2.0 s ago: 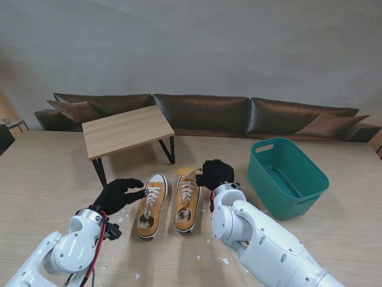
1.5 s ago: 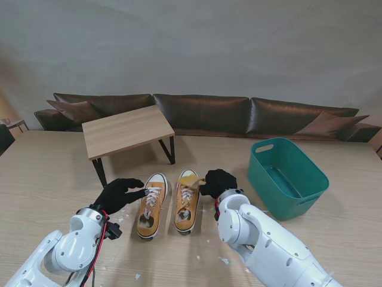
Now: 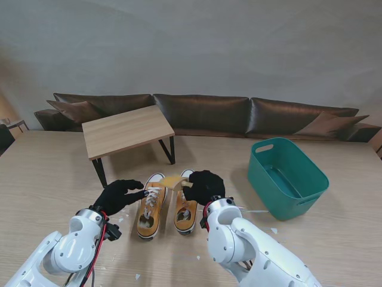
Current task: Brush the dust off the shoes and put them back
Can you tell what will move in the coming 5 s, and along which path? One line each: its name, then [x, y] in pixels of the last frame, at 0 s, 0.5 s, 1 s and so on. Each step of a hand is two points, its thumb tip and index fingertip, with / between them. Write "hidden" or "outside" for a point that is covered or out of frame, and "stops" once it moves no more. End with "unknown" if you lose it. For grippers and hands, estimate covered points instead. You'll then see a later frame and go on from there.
wooden brush with yellow bristles: [178, 183] [163, 184] [161, 194] [163, 199] [165, 195] [165, 180] [162, 186] [164, 198] [168, 203] [179, 193] [198, 178]
right black-gloved robot hand: [183, 188]/[189, 179] [167, 190]/[173, 181] [162, 197]/[168, 190] [169, 204]/[175, 195] [171, 200]/[176, 191] [168, 186]/[174, 178] [163, 192]/[169, 184] [168, 203]/[174, 194] [175, 207]/[181, 198] [186, 198]/[192, 189] [204, 183]/[210, 176]

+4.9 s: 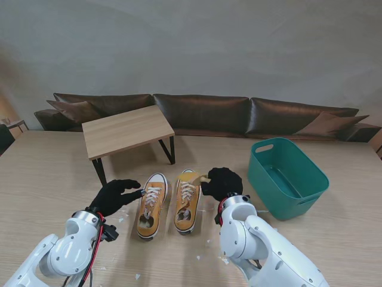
wooden brush with yellow bristles: [195, 178] [213, 176] [220, 184] [227, 188] [230, 192] [232, 198] [231, 200] [232, 203] stops
right black-gloved robot hand: [202, 184]/[208, 176] [217, 182]/[224, 175] [225, 188]/[232, 181] [230, 192]/[237, 186] [233, 197]/[240, 190] [235, 203]/[241, 196] [235, 207]/[240, 200] [236, 210]/[241, 202] [236, 210]/[242, 201] [234, 207]/[243, 194] [227, 203]/[234, 192]

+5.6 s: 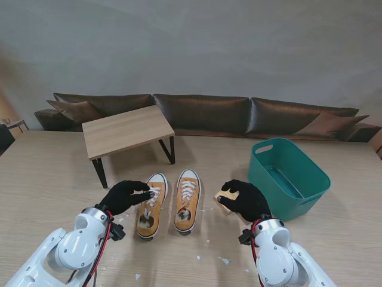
orange canvas sneaker: [187, 202] [187, 202] [187, 202] [187, 202] [187, 201] [186, 199] [187, 195] [188, 189] [190, 184] stops
left black-gloved robot hand: [153, 194]/[149, 189] [167, 206]/[164, 194] [173, 222]/[178, 212] [177, 224]/[183, 216] [179, 225]/[185, 219] [181, 223]/[186, 217] [182, 214]/[187, 209] [183, 203]/[188, 198] [186, 195]/[190, 188] [187, 190]/[191, 182] [188, 184]/[190, 175]

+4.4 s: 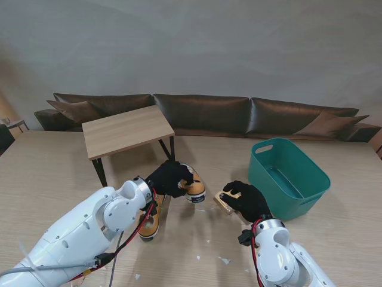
orange canvas sneaker: [190, 183] [189, 182] [189, 182] [191, 183] [191, 183] [195, 183] [199, 184] [198, 188] [195, 195] [193, 202] [189, 203]
left black-gloved robot hand: [187, 191]/[191, 183] [188, 184]/[190, 175] [190, 183]/[189, 173] [194, 180]/[192, 171] [196, 178]/[193, 170] [197, 177]/[193, 170] [197, 175]/[194, 168] [195, 171]/[194, 165] [187, 167]/[190, 161] [169, 165]/[171, 161] [161, 173]/[162, 169]
right black-gloved robot hand: [220, 196]/[224, 190] [218, 197]/[221, 191] [204, 203]/[215, 178] [193, 204]/[208, 168] [189, 198]/[206, 162] [190, 192]/[210, 158] [190, 189]/[215, 165] [187, 186]/[215, 170] [183, 184]/[212, 170] [179, 185]/[209, 173] [174, 185]/[201, 171]

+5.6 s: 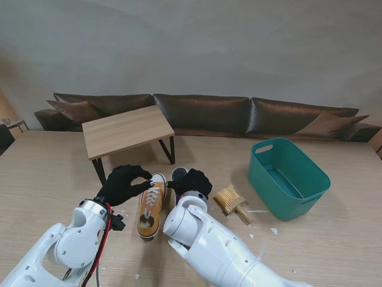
orange canvas sneaker: [186, 204] [189, 206] [193, 208] [195, 209] stops
left black-gloved robot hand: [153, 182]/[151, 178] [154, 185]/[151, 181] [155, 187]/[151, 182] [156, 188]/[152, 183] [157, 189]/[153, 184] [158, 189]/[154, 184] [158, 189]/[155, 185] [159, 190]/[156, 186] [161, 195]/[158, 192] [157, 209]/[157, 204] [144, 229]/[152, 218]
right black-gloved robot hand: [167, 184]/[192, 170] [170, 185]/[192, 171] [174, 188]/[194, 172] [175, 188]/[198, 171] [175, 187]/[199, 169] [175, 184]/[200, 166] [175, 179]/[200, 161] [177, 171]/[197, 156] [190, 179]/[199, 168] [203, 193]/[207, 181] [207, 196]/[209, 184]

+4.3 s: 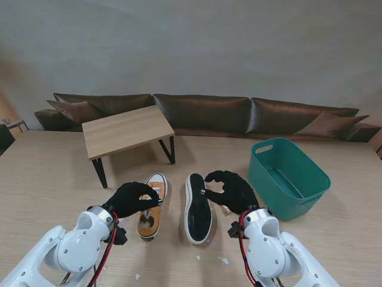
orange canvas sneaker: [152, 206] [152, 206] [152, 206] [152, 206] [153, 208] [156, 203] [163, 194] [167, 188] [169, 187] [171, 187] [166, 200]
left black-gloved robot hand: [162, 202]/[158, 199] [149, 221]/[154, 213] [141, 235]/[149, 221] [143, 237]/[151, 222] [143, 240]/[151, 225] [146, 230]/[154, 214] [152, 211]/[159, 194] [158, 199]/[164, 181] [162, 193]/[168, 175] [167, 188]/[172, 170] [162, 179]/[163, 166]
right black-gloved robot hand: [202, 191]/[206, 180] [206, 195]/[208, 183] [207, 197]/[209, 185] [203, 200]/[206, 188] [198, 202]/[203, 190] [192, 205]/[197, 186] [186, 210]/[187, 178] [179, 210]/[181, 174] [170, 206]/[180, 173] [161, 201]/[180, 173] [151, 205]/[173, 177]

